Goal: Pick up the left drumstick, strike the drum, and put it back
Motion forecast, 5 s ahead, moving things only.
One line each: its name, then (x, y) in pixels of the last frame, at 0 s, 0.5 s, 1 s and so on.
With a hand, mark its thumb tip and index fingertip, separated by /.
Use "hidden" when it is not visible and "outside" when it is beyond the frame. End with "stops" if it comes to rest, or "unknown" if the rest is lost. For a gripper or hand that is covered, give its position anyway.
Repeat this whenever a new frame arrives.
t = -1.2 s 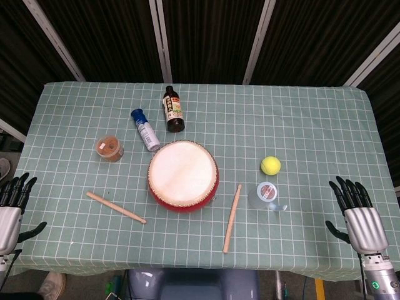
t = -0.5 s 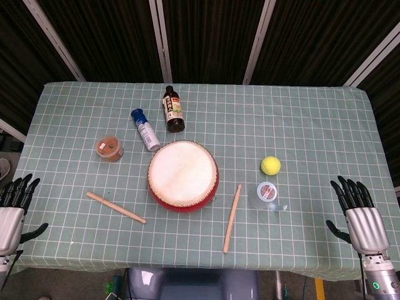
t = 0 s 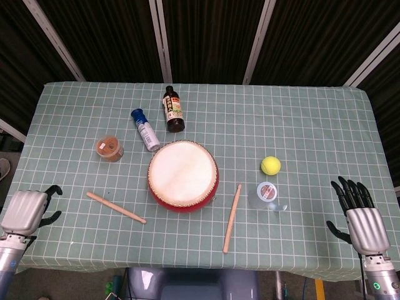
wooden drumstick: (116, 208) (116, 208) (116, 208) (116, 208) (117, 207) (119, 206) (125, 180) (139, 158) (143, 166) (143, 170) (165, 155)
left robot hand: (61, 212)/(61, 193) (78, 202)/(79, 191) (91, 203)/(93, 193) (99, 204)/(103, 194) (103, 204)/(106, 195) (104, 202)/(106, 196) (106, 178)/(106, 172) (119, 158)/(118, 151) (127, 167)/(126, 160) (129, 170)/(128, 163) (146, 153)/(146, 145)

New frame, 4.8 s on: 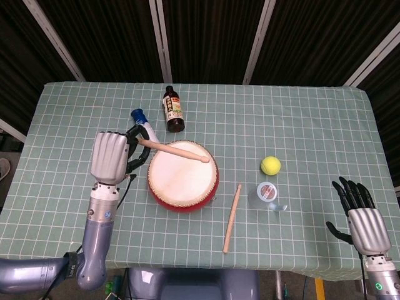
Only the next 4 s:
wooden drumstick: (168, 149) (162, 165) (141, 185) (127, 192) (102, 204) (95, 208) (118, 202) (122, 198) (122, 198)
left robot hand: (148, 146)/(148, 138) (143, 163)/(143, 155) (124, 185)/(124, 178) (116, 186)/(117, 179) (95, 201)/(96, 195) (88, 207)/(88, 199) (85, 209)/(88, 173) (65, 220)/(61, 175) (40, 234)/(29, 187)

